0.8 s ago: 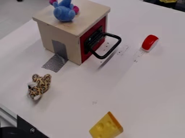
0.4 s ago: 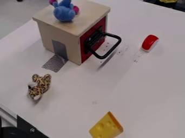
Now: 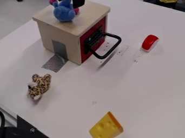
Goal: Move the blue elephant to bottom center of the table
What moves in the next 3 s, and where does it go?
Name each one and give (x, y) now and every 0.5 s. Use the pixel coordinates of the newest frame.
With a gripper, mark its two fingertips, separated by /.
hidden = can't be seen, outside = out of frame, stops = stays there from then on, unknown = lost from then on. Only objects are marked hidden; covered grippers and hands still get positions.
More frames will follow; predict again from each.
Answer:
blue plush toy: (64, 10) (64, 10) (65, 12) (64, 12) (64, 12) (57, 32) (53, 44)
black robot gripper: (78, 7)/(61, 1) outside (63, 12)/(44, 6) (60, 14)/(48, 12) (58, 12)/(52, 12) (51, 28)/(45, 27) (46, 38)/(41, 37)

